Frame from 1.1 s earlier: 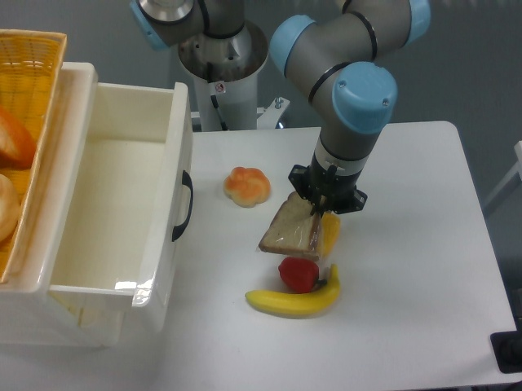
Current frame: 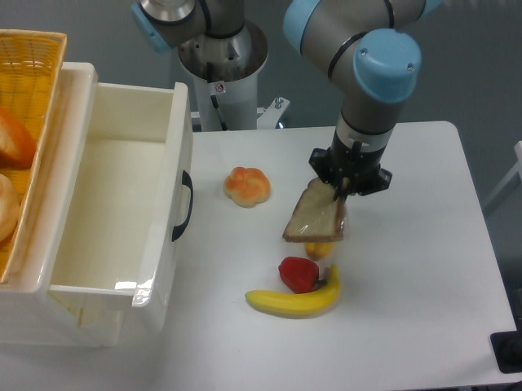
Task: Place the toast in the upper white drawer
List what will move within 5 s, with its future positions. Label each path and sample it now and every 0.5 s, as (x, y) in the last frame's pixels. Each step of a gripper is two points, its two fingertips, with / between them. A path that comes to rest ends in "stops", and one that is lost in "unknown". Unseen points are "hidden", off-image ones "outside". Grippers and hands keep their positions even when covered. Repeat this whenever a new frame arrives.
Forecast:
wrapped toast slice: (316, 214) (316, 183) (311, 156) (284, 146) (253, 137) (223, 138) (196, 143) (173, 154) (149, 165) (133, 173) (125, 175)
gripper: (344, 204)/(338, 202) (357, 173)/(352, 171) (339, 135)/(333, 133) (312, 117)/(306, 116) (276, 113)/(269, 112) (247, 116)/(240, 115) (222, 121)/(215, 120) (201, 134)/(193, 131) (180, 145)/(171, 142) (166, 155)/(158, 153) (165, 158)/(147, 152)

